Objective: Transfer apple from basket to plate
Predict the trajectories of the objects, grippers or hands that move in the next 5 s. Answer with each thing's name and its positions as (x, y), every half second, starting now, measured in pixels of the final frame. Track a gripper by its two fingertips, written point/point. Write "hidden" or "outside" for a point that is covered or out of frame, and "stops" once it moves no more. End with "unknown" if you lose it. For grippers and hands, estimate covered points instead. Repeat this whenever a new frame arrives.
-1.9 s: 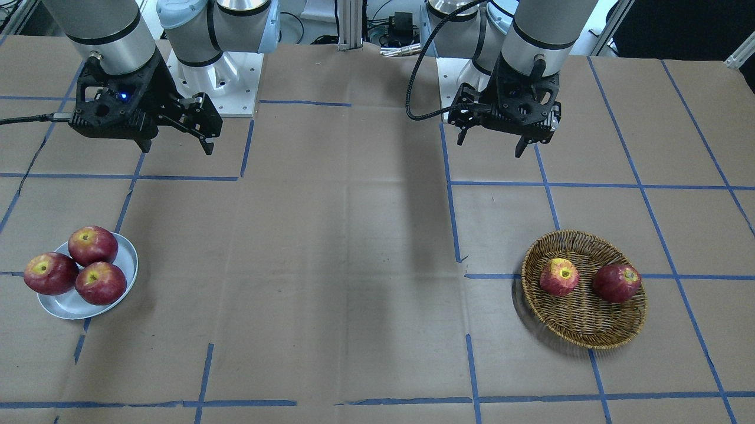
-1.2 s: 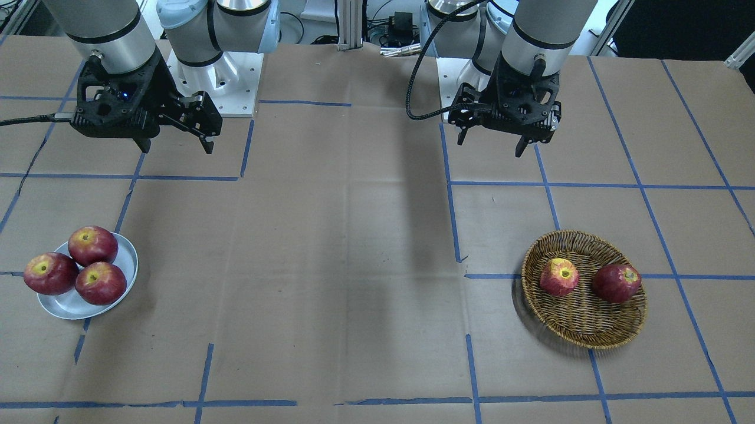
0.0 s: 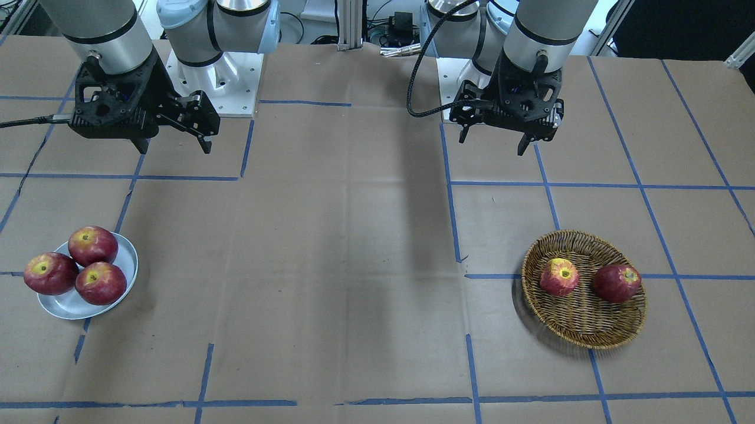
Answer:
red-yellow apple: (559, 277) (559, 277) (559, 277) (559, 277) (559, 277) (559, 277) (559, 277) (535, 270) (498, 260) hidden hidden
robot's left gripper: (515, 152)/(462, 141) (513, 150)/(461, 140) (529, 180)/(479, 167) (566, 226)/(519, 211) (585, 271)/(540, 253) (588, 286)/(545, 270) (575, 288)/(537, 274) (569, 283)/(546, 275) (519, 267)/(493, 260) (419, 256)/(394, 251) (369, 267)/(346, 263)

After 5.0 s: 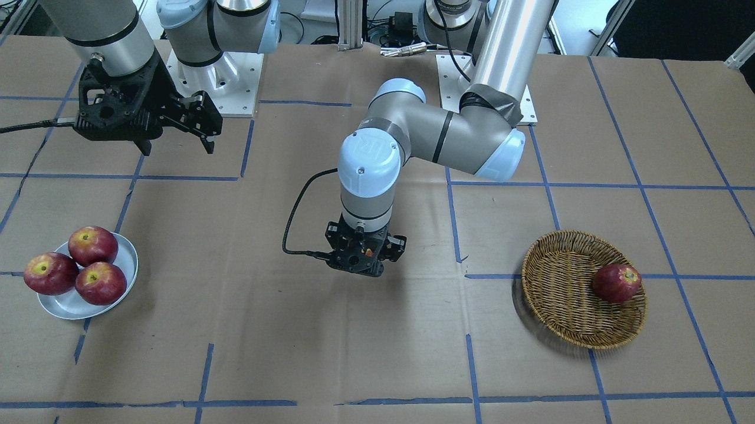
robot's left gripper: (370, 266)/(347, 262) (356, 280)/(334, 275) (356, 280)/(329, 274) (365, 272)/(322, 262) (432, 213)/(381, 205) (523, 137)/(468, 129) (566, 121)/(511, 116) (550, 131)/(493, 123) (523, 135)/(467, 123) stops
robot's right gripper: (210, 150)/(153, 151) (210, 150)/(153, 151) (210, 150)/(153, 151) (210, 150)/(153, 151) (211, 150)/(153, 151) (221, 159)/(163, 160) (309, 196)/(257, 197) (354, 232)/(308, 229) (360, 269)/(317, 267) (357, 276)/(317, 274) (343, 278)/(319, 276)

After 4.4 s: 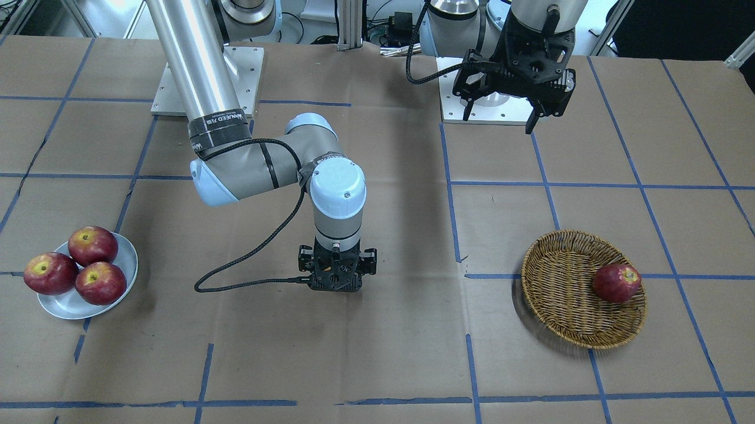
red-yellow apple: hidden hidden hidden (138, 258) (105, 257) (72, 256) (56, 256) (59, 256) stops
robot's right gripper: (357, 275)/(317, 273) (346, 278)/(323, 277) (276, 272)/(249, 272) (147, 254)/(117, 254) (84, 247)/(55, 251) (81, 256)/(54, 260) (87, 255)/(60, 260) (88, 255)/(42, 262) (77, 238)/(20, 248) (142, 188)/(83, 192) (201, 159)/(143, 161)

